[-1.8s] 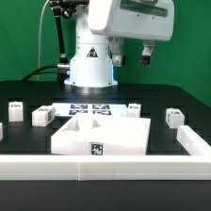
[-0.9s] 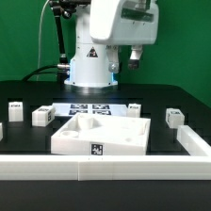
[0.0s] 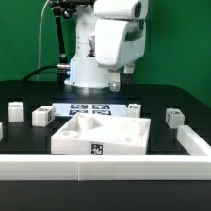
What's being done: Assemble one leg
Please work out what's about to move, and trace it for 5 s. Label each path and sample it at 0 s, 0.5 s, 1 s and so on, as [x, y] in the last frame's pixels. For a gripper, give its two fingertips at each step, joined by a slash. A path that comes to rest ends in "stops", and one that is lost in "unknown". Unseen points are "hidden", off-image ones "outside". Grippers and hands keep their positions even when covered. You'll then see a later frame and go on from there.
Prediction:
white square tabletop: [104, 135] [104, 135] [104, 135] [104, 135] [101, 135] [99, 135] [109, 137] [128, 140] [144, 143] [147, 144] [147, 144]
gripper: [116, 89]/[125, 82] [119, 115]/[127, 107] [115, 129]/[124, 119] [116, 130]/[123, 122] [119, 126]/[120, 125] [119, 126]/[120, 125] [126, 126]/[126, 125] [128, 128]/[128, 127] [145, 132]/[145, 131] [147, 135]/[143, 128] [148, 137]/[141, 126]

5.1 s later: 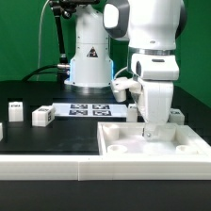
gripper: [148, 137]/[142, 126] [159, 115]/[156, 106] [158, 113]/[160, 106] [159, 112]/[179, 108] [162, 113]/[189, 110] [168, 112]/[199, 111] [165, 113]/[194, 112] [163, 112]/[192, 112] [165, 113]/[193, 114] [161, 120]/[189, 121] [166, 120]/[182, 121]

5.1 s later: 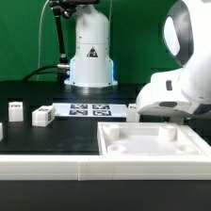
white table leg with tags: [175, 118] [175, 118] [177, 100] [179, 89] [180, 82] [180, 90] [181, 89] [182, 94] [183, 98] [187, 106] [186, 120]
gripper: [168, 121]/[180, 121] [168, 120]/[180, 121] [171, 92]/[184, 93] [172, 96]/[186, 96] [173, 82]/[188, 81] [173, 88]/[188, 86] [174, 84]/[190, 83] [173, 88]/[190, 87] [176, 90]/[193, 90] [179, 100]/[196, 99] [178, 113]/[195, 112]

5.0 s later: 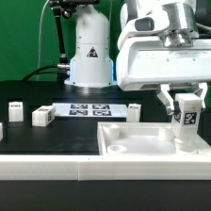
white table leg with tags: [186, 120] [189, 127] [188, 128] stops
gripper: [178, 113]/[195, 112] [181, 120]/[198, 119] [180, 124]/[197, 122] [170, 126]/[206, 123] [171, 117]/[208, 115] [172, 115]/[209, 111] [170, 115]/[206, 111] [179, 114]/[201, 111] [181, 113]/[198, 111] [181, 113]/[200, 113] [183, 112]/[200, 114]

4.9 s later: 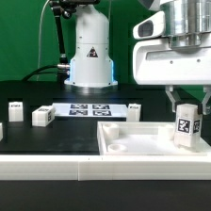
gripper: [183, 113]/[200, 114] [174, 113]/[209, 115] [174, 116]/outside [177, 119]/[209, 116] [180, 119]/[198, 117] [182, 119]/[198, 118] [178, 120]/[197, 121] [178, 119]/[196, 121] [166, 119]/[206, 121] [169, 120]/[209, 118] [174, 119]/[204, 116]

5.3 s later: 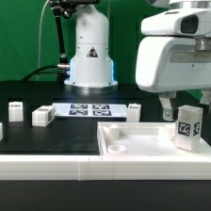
gripper: [174, 119]/[200, 115] [181, 118]/[193, 117] [181, 118]/[199, 118] [183, 117]/[201, 120] [183, 117]/[201, 120] [171, 116]/outside [173, 119]/outside [179, 120]/[204, 118] [184, 120]/[198, 119] [181, 120]/[200, 120] [181, 119]/[198, 122]

